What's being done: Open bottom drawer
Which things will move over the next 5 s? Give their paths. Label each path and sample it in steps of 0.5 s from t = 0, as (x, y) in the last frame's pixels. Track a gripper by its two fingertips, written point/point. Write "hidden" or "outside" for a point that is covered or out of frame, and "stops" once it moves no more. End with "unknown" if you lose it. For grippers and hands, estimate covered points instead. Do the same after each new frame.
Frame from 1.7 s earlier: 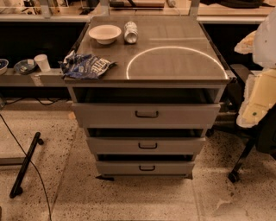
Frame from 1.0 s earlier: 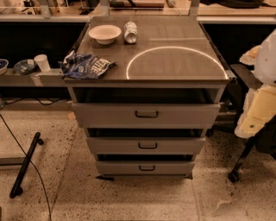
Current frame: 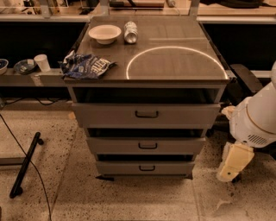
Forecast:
robot gripper with yellow fingers: (223, 111)/(220, 179) (209, 118)/(200, 177) (194, 124)/(179, 176) (190, 120)/(172, 165) (187, 129)/(173, 174) (185, 137)/(174, 181) (186, 140)/(175, 182) (186, 143)/(176, 184) (182, 149)/(182, 191) (178, 156)/(188, 197) (176, 160)/(188, 201)

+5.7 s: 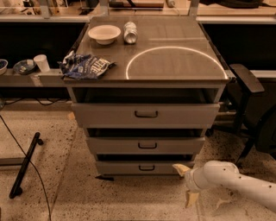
robot gripper with yellow fingers: (174, 165)/(187, 207) (171, 166)/(183, 205) (168, 167)/(178, 204) (167, 167)/(176, 202) (171, 162)/(178, 196) (172, 163)/(177, 198) (174, 163)/(178, 198) (177, 162)/(179, 197) (179, 159)/(180, 192) (181, 156)/(181, 188) (180, 156)/(179, 183)

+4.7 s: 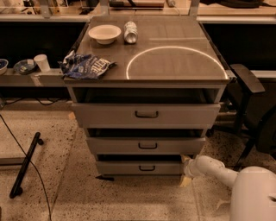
grey drawer with black handle: (145, 166) (145, 166) (145, 166) (145, 166) (145, 167) (145, 168) (145, 170) (145, 170) (145, 170) (145, 171) (146, 174)
robot gripper with yellow fingers: (181, 155)/(181, 186) (179, 156)/(178, 181) (177, 157)/(176, 176) (177, 159)/(176, 179) (176, 161)/(175, 182) (175, 163)/(176, 186) (175, 162)/(177, 192) (176, 160)/(177, 191) (175, 165)/(176, 189) (174, 170)/(175, 188) (173, 174)/(175, 193)

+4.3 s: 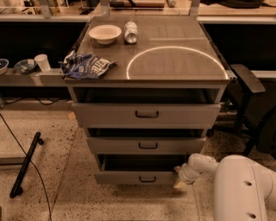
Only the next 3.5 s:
grey drawer with black handle: (145, 171) (145, 173) (146, 176) (146, 178) (146, 178) (146, 178) (146, 180) (146, 183)
robot gripper with yellow fingers: (175, 168)/(175, 187) (174, 172)/(175, 191) (173, 176)/(175, 196) (173, 175)/(178, 203) (173, 173)/(180, 208) (173, 183)/(178, 208) (173, 186)/(179, 210) (174, 187)/(182, 214)

